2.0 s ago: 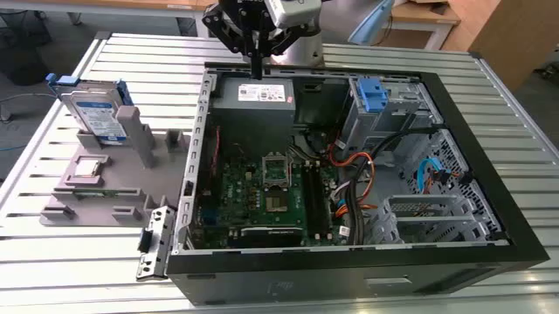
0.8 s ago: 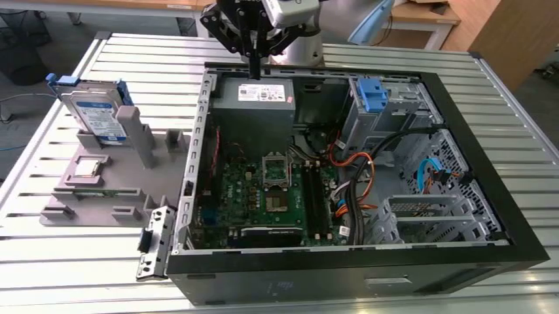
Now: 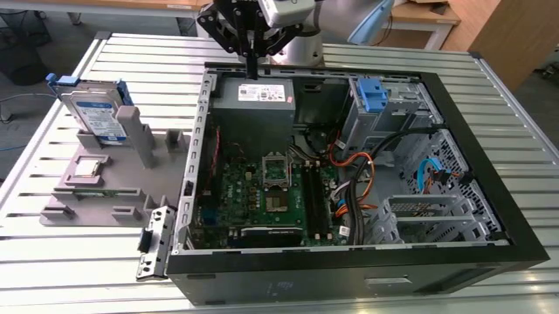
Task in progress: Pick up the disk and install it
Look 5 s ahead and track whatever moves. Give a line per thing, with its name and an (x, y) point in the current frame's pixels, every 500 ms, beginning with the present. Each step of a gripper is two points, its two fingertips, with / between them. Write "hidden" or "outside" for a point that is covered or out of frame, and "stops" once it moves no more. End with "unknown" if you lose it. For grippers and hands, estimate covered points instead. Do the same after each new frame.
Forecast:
gripper: (254, 76)/(254, 76) (252, 76)/(252, 76) (251, 76)/(251, 76) (250, 76)/(250, 76) (250, 76)/(250, 76) (248, 76)/(248, 76) (245, 76)/(244, 76) (242, 76)/(242, 76) (238, 76)/(238, 76) (232, 76)/(232, 76) (226, 76)/(226, 76)

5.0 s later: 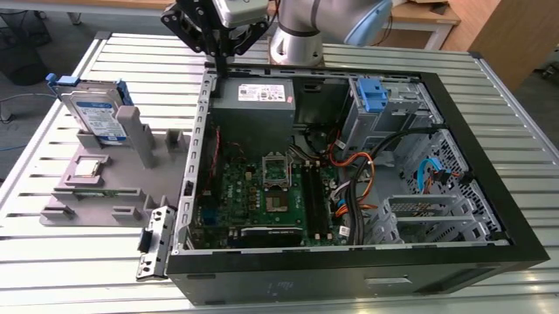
gripper: (226, 76)/(226, 76) (219, 76)/(218, 76) (212, 76)/(212, 76) (207, 76)/(207, 76) (203, 76)/(203, 76) (196, 76)/(196, 76) (188, 76)/(188, 76) (180, 76)/(180, 76) (174, 76)/(174, 76) (167, 76)/(167, 76) (161, 76)/(161, 76)

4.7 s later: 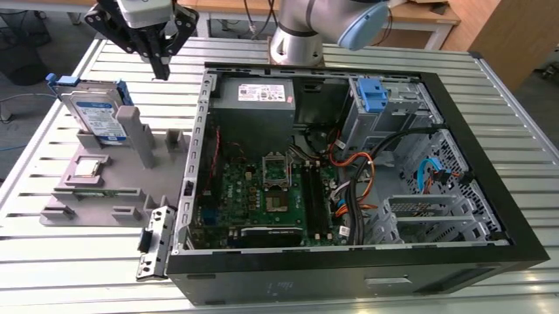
gripper: (165, 76)/(165, 76) (158, 77)/(158, 77) (150, 77)/(150, 77) (143, 77)/(143, 77) (136, 77)/(136, 77) (132, 77)/(132, 77) (125, 77)/(125, 77) (119, 77)/(118, 77) (114, 78)/(114, 78) (111, 79)/(111, 79) (106, 81)/(106, 81)

